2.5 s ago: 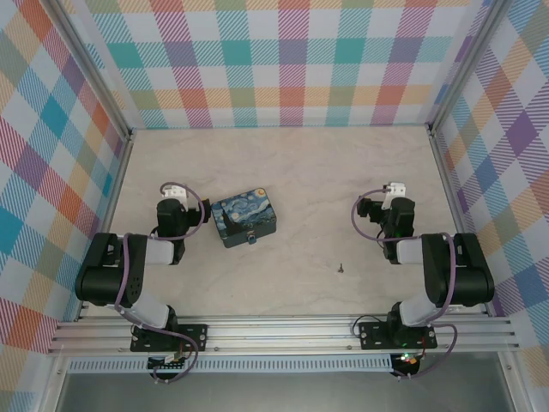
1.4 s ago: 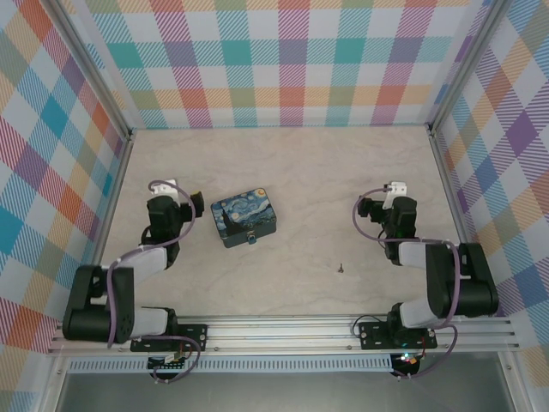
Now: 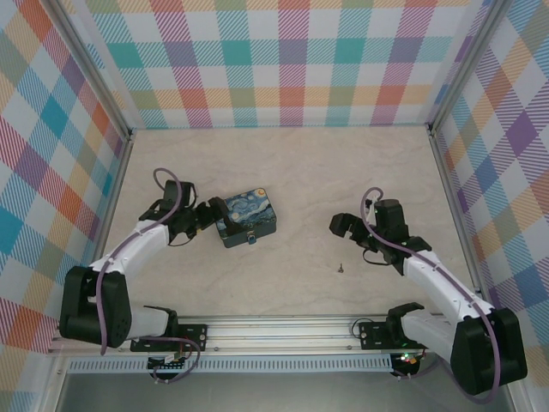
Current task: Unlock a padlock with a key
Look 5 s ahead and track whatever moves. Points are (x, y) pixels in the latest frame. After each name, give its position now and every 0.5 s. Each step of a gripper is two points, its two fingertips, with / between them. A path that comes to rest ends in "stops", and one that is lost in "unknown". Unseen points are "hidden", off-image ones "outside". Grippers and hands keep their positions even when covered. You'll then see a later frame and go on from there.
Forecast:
Starry Night tin box: (244, 218) (258, 213) (269, 209) (276, 207) stops
small blue padlock: (251, 239) (263, 235) (272, 231) (280, 228) stops
small metal key: (341, 269) (341, 269) (341, 269) (341, 269) (341, 269) (341, 269) (341, 269) hidden hidden (324, 218) (312, 203)
robot's left gripper: (204, 220)/(225, 209) (226, 220)/(242, 212) (247, 212)/(263, 205) (238, 200)/(259, 192) (219, 188)/(245, 180) (218, 190)/(244, 182) (218, 190)/(244, 182) (218, 191)/(245, 184) (218, 191)/(245, 184) (238, 184)/(260, 178) (284, 177)/(298, 175)
robot's right gripper: (335, 220)/(359, 229) (332, 224)/(358, 233) (330, 238)/(358, 244) (330, 252)/(356, 255) (334, 264)/(352, 265) (337, 263)/(350, 265) (339, 265)/(347, 266) (339, 267)/(342, 267) (339, 265)/(340, 265) (328, 229)/(329, 229) (315, 202)/(315, 202)

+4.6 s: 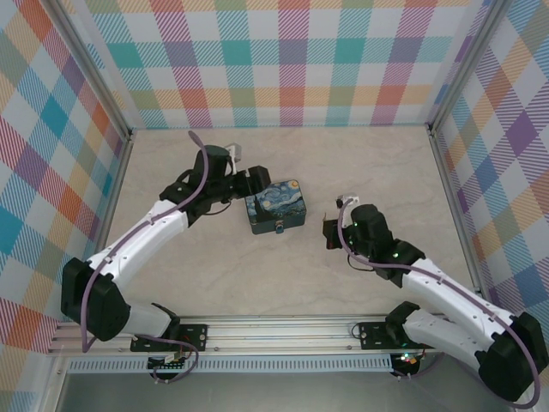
small metal key: (324, 218) (310, 200) (307, 199) (306, 195) (305, 192) (304, 189) (304, 189) (304, 189) (304, 188) (304, 188) (311, 196)
robot's left gripper: (247, 181)/(268, 176) (290, 178)/(303, 177) (307, 188)/(315, 188) (311, 190)/(312, 190) (304, 186)/(304, 186) (304, 179)/(304, 179) (305, 180)/(305, 180) (305, 180)/(305, 180) (305, 179)/(306, 179) (306, 179)/(306, 179) (279, 171)/(296, 178)
robot's right gripper: (326, 219)/(326, 219) (312, 201)/(313, 200) (310, 200)/(310, 200) (311, 197)/(311, 197) (313, 201)/(330, 191) (313, 194)/(319, 186) (304, 192)/(307, 185) (302, 189)/(303, 186) (302, 187)/(303, 186) (302, 187)/(302, 186) (309, 195)/(309, 195)

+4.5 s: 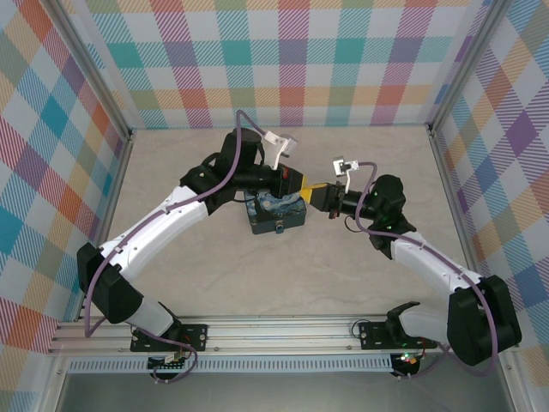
small metal key: (304, 188) (311, 196) (318, 204) (310, 197) (293, 184) (283, 180) (280, 183) (280, 192) stops
robot's left gripper: (306, 179)/(306, 179) (280, 170)/(297, 177) (263, 225)/(280, 226) (269, 229)/(286, 228) (257, 215)/(273, 213) (256, 217)/(272, 216) (255, 221)/(272, 220) (258, 219)/(274, 220) (259, 220)/(273, 221) (266, 221)/(275, 221) (267, 221)/(276, 221)
robot's right gripper: (302, 187)/(302, 186) (309, 195)/(309, 195) (322, 205)/(322, 205) (318, 204)/(318, 204) (294, 186)/(294, 186) (285, 181)/(285, 181) (282, 185)/(282, 185) (281, 193)/(282, 193) stops

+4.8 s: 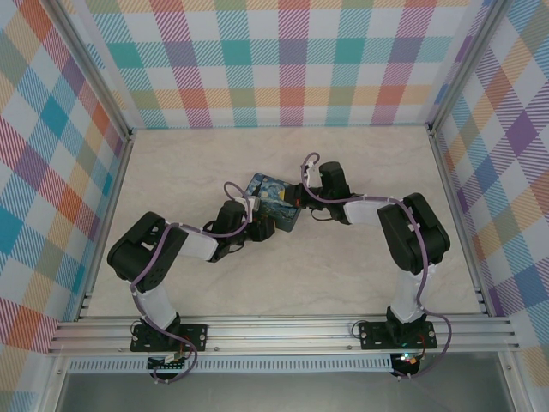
small metal key: (280, 192) (280, 192) (280, 192) (285, 194) (297, 220) (302, 237) (297, 231) (292, 225) (290, 224) stops
robot's left gripper: (267, 221)/(276, 222) (270, 220)/(277, 220) (271, 219)/(277, 219) (273, 219)/(279, 219) (278, 221)/(284, 219) (281, 218)/(286, 215) stops
robot's right gripper: (281, 192)/(282, 192) (281, 192)/(282, 192) (281, 192)/(282, 192) (285, 193)/(285, 193) (305, 222)/(305, 222) (304, 237)/(304, 237) (295, 229)/(296, 229) (293, 224)/(293, 223) (292, 222)/(292, 222) stops

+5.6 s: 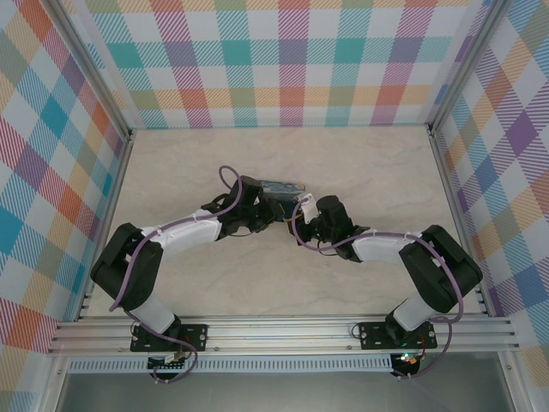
small blue padlock: (280, 218) (279, 218) (282, 221) (282, 228) stops
small metal key: (287, 221) (284, 219) (287, 223) (288, 230) stops
robot's left gripper: (279, 215)/(284, 212) (278, 215)/(283, 211) (281, 219)/(287, 215) (277, 223)/(291, 213) (268, 225)/(279, 216) (276, 230)/(282, 223) (282, 232)/(287, 224) (283, 230)/(288, 222) stops
robot's right gripper: (287, 218)/(288, 218) (285, 217)/(285, 216) (287, 222)/(288, 222) (289, 233)/(290, 233) stops

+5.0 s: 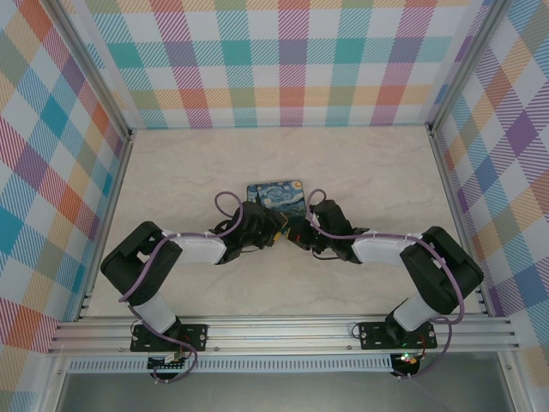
robot's right gripper: (287, 233)/(288, 233) (287, 231)/(287, 232) (287, 230)/(287, 230) (290, 231)/(294, 236) (302, 227)/(319, 228) (305, 221)/(330, 202) (304, 243)/(312, 223) (295, 238)/(299, 227) (293, 232)/(295, 227) stops

